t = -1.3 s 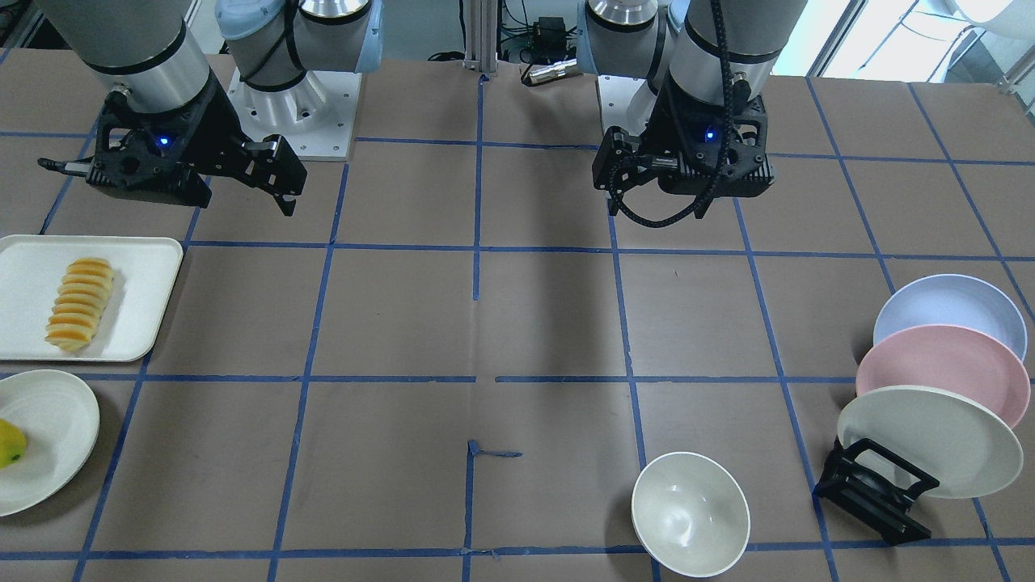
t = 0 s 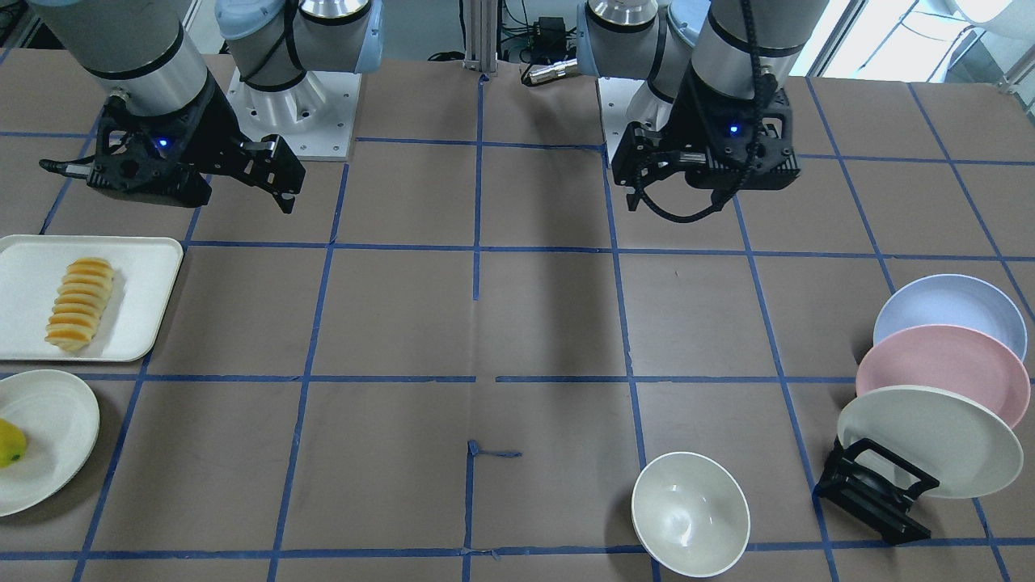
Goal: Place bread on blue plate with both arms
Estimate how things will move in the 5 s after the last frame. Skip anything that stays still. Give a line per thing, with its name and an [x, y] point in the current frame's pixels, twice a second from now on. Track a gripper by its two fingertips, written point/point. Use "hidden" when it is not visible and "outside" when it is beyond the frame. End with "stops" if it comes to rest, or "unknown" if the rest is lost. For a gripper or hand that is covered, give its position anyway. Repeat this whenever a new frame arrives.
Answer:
sliced bread loaf: [79, 302] [79, 302] [79, 302] [79, 302] [79, 302] [79, 302] [73, 302] [64, 301] [54, 299] [41, 292] [53, 300]
blue plate: [949, 323] [949, 323] [949, 323] [949, 323] [949, 323] [949, 323] [956, 309] [967, 288] [961, 260] [878, 205] [742, 242]
robot's left gripper: [706, 207]/[630, 206] [842, 197]/[768, 215] [1011, 174]/[964, 216] outside/[1019, 265] [1030, 263]/[1002, 303] [1018, 272]/[994, 307] [1001, 290]/[999, 292] [1011, 282]/[1011, 282] [1025, 210]/[1025, 210] [933, 164]/[933, 164] [804, 216]/[804, 216]
robot's right gripper: [289, 207]/[213, 199] [196, 220]/[124, 199] [112, 233]/[40, 212] [81, 266]/[11, 254] [88, 283]/[27, 278] [97, 300]/[40, 295] [114, 299]/[62, 293] [97, 298]/[72, 295] [67, 291]/[57, 290] [55, 284]/[47, 283] [66, 292]/[58, 292]

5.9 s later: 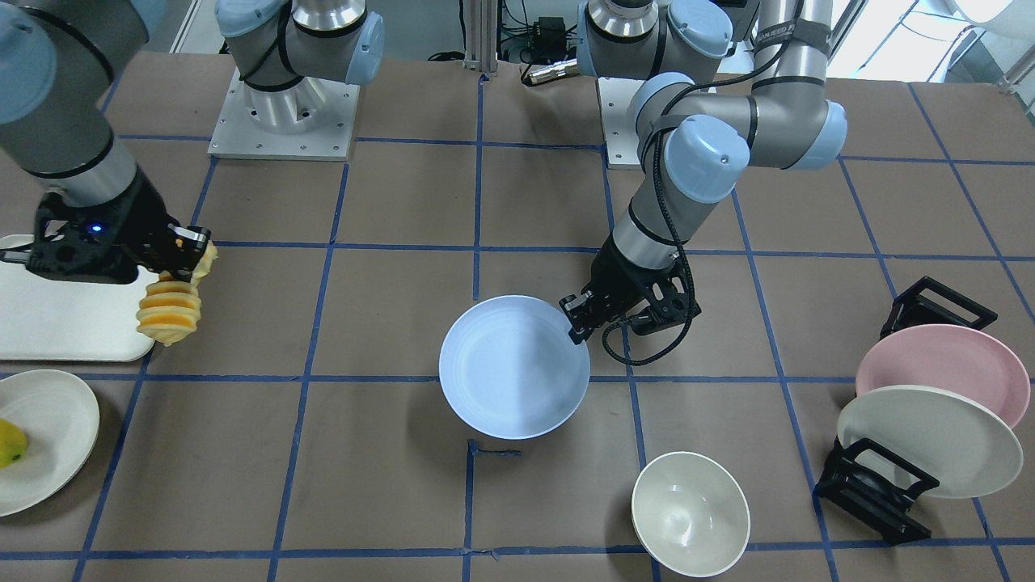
sliced bread loaf: [175, 296] [275, 304] [360, 315] [415, 335] [470, 357] [480, 360] stops
blue plate: [514, 367] [489, 370] [472, 372] stops
robot's left gripper: [580, 335]/[580, 335] [537, 352]/[537, 352] [551, 353]/[538, 355] [596, 342]/[543, 352] [632, 313]/[567, 322] [653, 255]/[579, 256] [643, 233]/[569, 226] [674, 238]/[598, 236] [678, 251]/[600, 248] stops
robot's right gripper: [184, 281]/[176, 280] [302, 281]/[294, 280] [373, 291]/[366, 291] [424, 313]/[416, 312] [470, 335]/[464, 334] [486, 339]/[479, 339] [490, 346]/[476, 346] [503, 346]/[460, 345] [469, 336]/[406, 331] [364, 268]/[293, 261] [299, 203]/[226, 191]

